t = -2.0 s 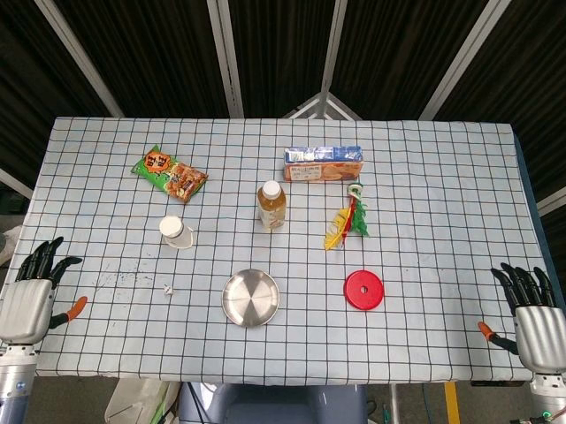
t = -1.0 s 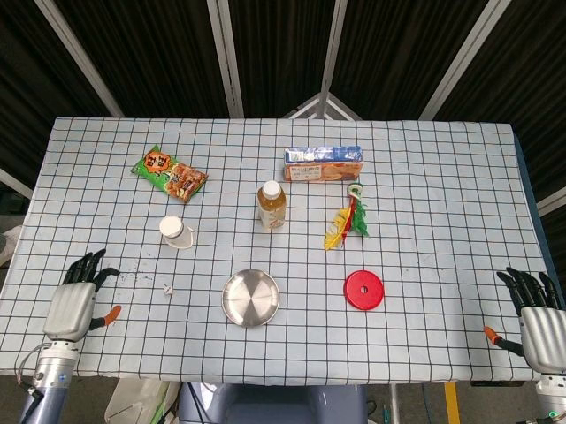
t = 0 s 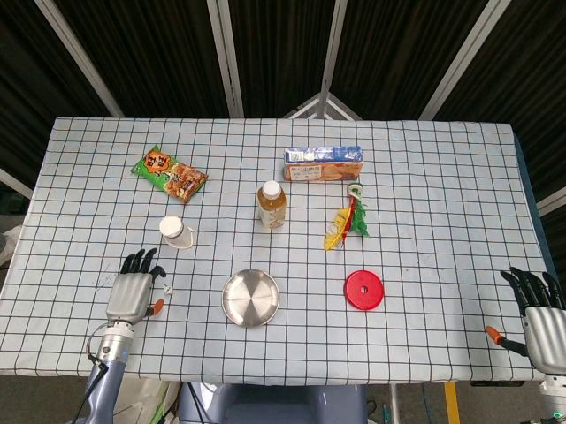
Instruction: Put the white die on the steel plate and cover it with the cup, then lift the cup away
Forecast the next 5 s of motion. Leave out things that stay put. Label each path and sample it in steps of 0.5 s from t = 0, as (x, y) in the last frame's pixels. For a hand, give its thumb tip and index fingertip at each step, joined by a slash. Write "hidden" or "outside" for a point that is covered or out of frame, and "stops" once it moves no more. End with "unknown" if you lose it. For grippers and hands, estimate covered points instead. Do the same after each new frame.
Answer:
left robot hand: (163, 300)/(165, 276) (166, 301)/(169, 278) (170, 300)/(172, 282) (172, 300)/(173, 286) (175, 302)/(175, 290) (172, 301)/(174, 286) (170, 301)/(172, 287) (165, 300)/(168, 286) stops

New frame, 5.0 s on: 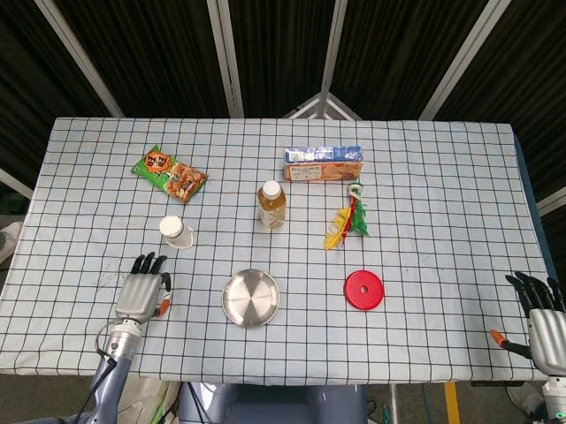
white die: (167, 296) (165, 298) (182, 293) (227, 293) (250, 297) stops
left robot hand: (168, 300)/(168, 291) (167, 301)/(166, 292) (183, 298)/(182, 289) (226, 298)/(226, 289) (250, 301)/(251, 292) (249, 305)/(254, 285) (228, 300)/(241, 257) (187, 274)/(201, 221) (167, 252)/(179, 201) (170, 246)/(180, 202) (174, 246)/(182, 211)

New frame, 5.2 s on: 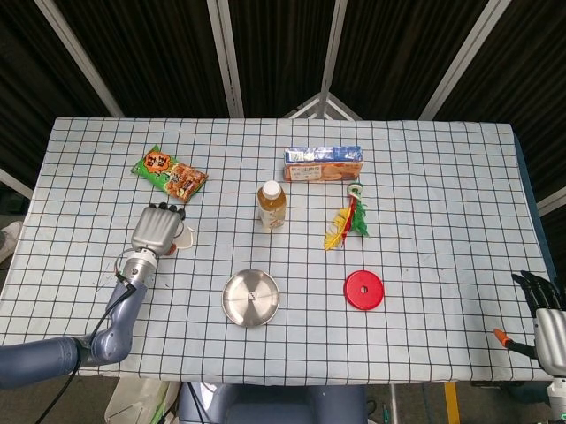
white paper cup: (176, 232) (177, 234) (175, 231) (205, 243) (241, 258) (267, 283) (258, 290) hidden hidden (250, 296) (250, 296)
left robot hand: (175, 246)/(183, 215) (177, 246)/(185, 218) (176, 242)/(183, 217) (204, 254)/(216, 227) (239, 271)/(257, 239) (260, 294)/(286, 266) (250, 300)/(275, 280) (246, 303)/(275, 284) (241, 303)/(278, 272) (235, 304)/(276, 261) (231, 306)/(261, 261)
right robot hand: (494, 330)/(512, 276) (493, 331)/(509, 276) (493, 331)/(508, 276) (495, 331)/(512, 276) (499, 331)/(518, 275) (506, 332)/(528, 277) stops

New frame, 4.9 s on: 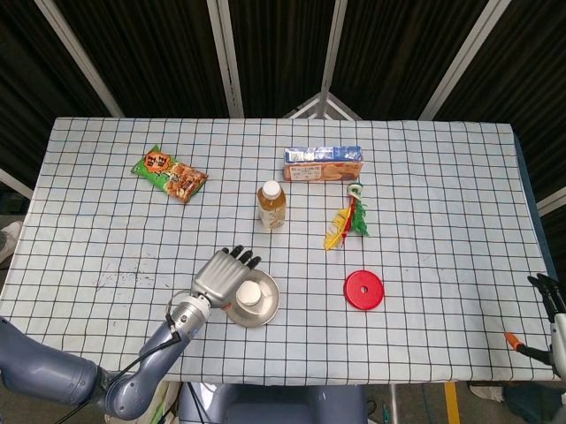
left robot hand: (229, 306)/(260, 259) (238, 308)/(267, 269) (243, 306)/(267, 276) (247, 305)/(268, 279) (250, 305)/(269, 282) (249, 305)/(268, 282) (242, 294)/(263, 269) (244, 300)/(263, 276) (245, 310)/(263, 288) (242, 307)/(261, 283) (244, 297)/(264, 272)

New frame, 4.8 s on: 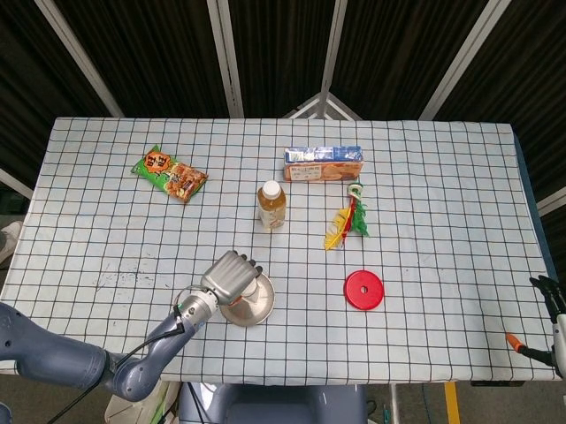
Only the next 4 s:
white paper cup: (246, 288) (255, 287) (252, 299) (246, 304) (251, 290) (254, 276) (201, 235) (168, 228) (172, 234)
left robot hand: (241, 298)/(260, 272) (249, 297)/(271, 273) (245, 306)/(262, 284) (239, 312)/(255, 290) (244, 298)/(264, 275) (246, 287)/(263, 263) (194, 246)/(204, 220) (161, 239)/(168, 213) (163, 246)/(172, 215)

